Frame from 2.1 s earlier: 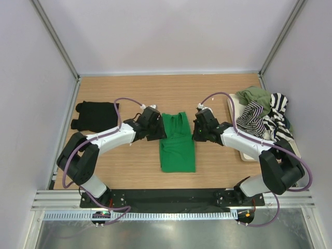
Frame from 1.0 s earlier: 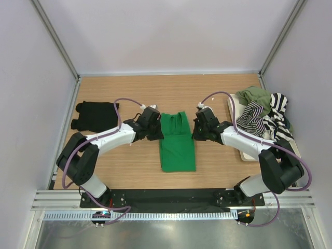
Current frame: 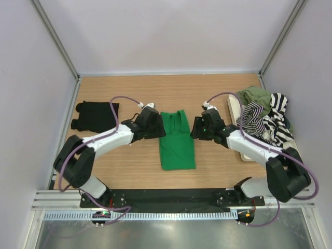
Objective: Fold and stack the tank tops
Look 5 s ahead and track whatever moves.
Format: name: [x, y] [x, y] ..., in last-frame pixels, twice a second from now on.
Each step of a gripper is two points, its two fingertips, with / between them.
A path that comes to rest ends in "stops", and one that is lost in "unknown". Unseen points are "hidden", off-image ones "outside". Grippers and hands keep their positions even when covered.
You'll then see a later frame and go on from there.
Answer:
green tank top: [177, 141] [177, 141] [177, 141] [176, 142] [175, 144] [173, 145] [172, 142] [171, 139] [170, 135] [169, 129] [169, 129]
robot's left gripper: [156, 135]/[165, 134] [159, 162]/[169, 162] [160, 168]/[168, 167] [166, 168]/[166, 168] [164, 171]/[164, 171] [163, 168]/[164, 168] [166, 153]/[166, 153] [159, 142]/[159, 142] [150, 131]/[151, 131] [149, 121]/[149, 121] [142, 121]/[149, 117]
robot's right gripper: [191, 135]/[199, 136] [192, 161]/[201, 161] [191, 169]/[196, 169] [193, 169]/[194, 169] [195, 169]/[195, 169] [193, 156]/[193, 156] [190, 142]/[190, 142] [188, 128]/[188, 128] [180, 115]/[180, 115] [175, 108]/[175, 108] [176, 107]/[184, 108]

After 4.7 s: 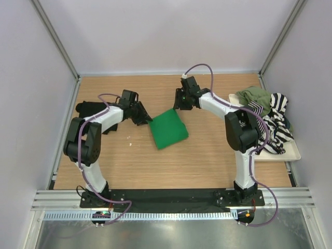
green tank top: [169, 129] [169, 129] [169, 129] [170, 130] [170, 130] [170, 130] [170, 130] [170, 130] [170, 130] [170, 130] [178, 135]
black tank top: [96, 117] [96, 117] [96, 117] [96, 117] [96, 117] [96, 117] [96, 117] [96, 117] [94, 117] [105, 120] [121, 122]
robot's left gripper: [148, 123]/[152, 120] [150, 117]/[156, 114] [161, 137]/[165, 134] [159, 134]/[164, 131] [158, 133]/[163, 131] [135, 126]/[142, 123] [106, 117]/[117, 114] [108, 118]/[118, 117] [109, 121]/[109, 121] [119, 124]/[120, 124] [133, 127]/[133, 127]
robot's right gripper: [174, 108]/[180, 109] [178, 109]/[179, 109] [174, 132]/[174, 132] [175, 125]/[175, 125] [167, 114]/[168, 114] [167, 115]/[170, 118] [178, 120]/[187, 123] [186, 132]/[197, 134] [187, 145]/[201, 148] [178, 135]/[187, 141] [190, 142]/[191, 142]

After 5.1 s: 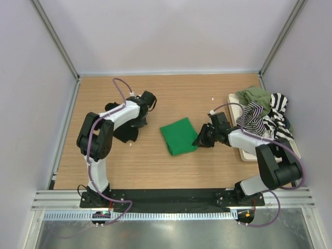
green tank top: [179, 136] [191, 140] [191, 140] [190, 150] [190, 151] [190, 151] [191, 148] [183, 134] [163, 117] [160, 117] [158, 119]
black tank top: [123, 122] [152, 123] stops
robot's left gripper: [136, 128]/[137, 128] [163, 134]/[168, 135] [153, 137]/[166, 138] [161, 154]/[174, 153] [169, 154]/[181, 152] [174, 155]/[181, 153] [179, 153]/[179, 153] [178, 137]/[179, 137] [152, 119]/[152, 119] [148, 122]/[148, 122] [149, 126]/[150, 125]
robot's right gripper: [194, 144]/[195, 145] [205, 142]/[220, 148] [197, 137]/[210, 143] [195, 151]/[209, 156] [196, 146]/[209, 150] [195, 146]/[204, 148] [198, 146]/[198, 146] [193, 124]/[193, 124] [170, 109]/[170, 109] [163, 110]/[163, 110] [162, 110]/[163, 110]

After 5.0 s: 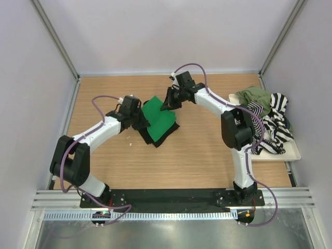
green tank top: [158, 119] [157, 122] [156, 122] [155, 123] [155, 123] [154, 123] [154, 123] [155, 123] [157, 122] [126, 116] [95, 116]
black tank top: [153, 123] [153, 124] [153, 125] [153, 125] [153, 125] [153, 125] [153, 125] [153, 124] [153, 123] [125, 118] [94, 119]
robot's left gripper: [149, 125]/[149, 125] [148, 130]/[148, 130] [136, 125]/[143, 122] [139, 123]/[144, 121] [135, 118]/[142, 114] [131, 119]/[137, 115] [129, 120]/[136, 115] [129, 127]/[138, 121] [136, 125]/[141, 122] [106, 124]/[107, 122] [85, 134]/[90, 117]
robot's right gripper: [162, 110]/[163, 110] [161, 116]/[164, 116] [163, 107]/[170, 107] [163, 121]/[163, 121] [164, 119]/[168, 121] [152, 130]/[153, 131] [152, 134]/[155, 135] [164, 130]/[169, 130] [174, 131]/[180, 131] [179, 132]/[186, 133] [185, 133]/[193, 133]

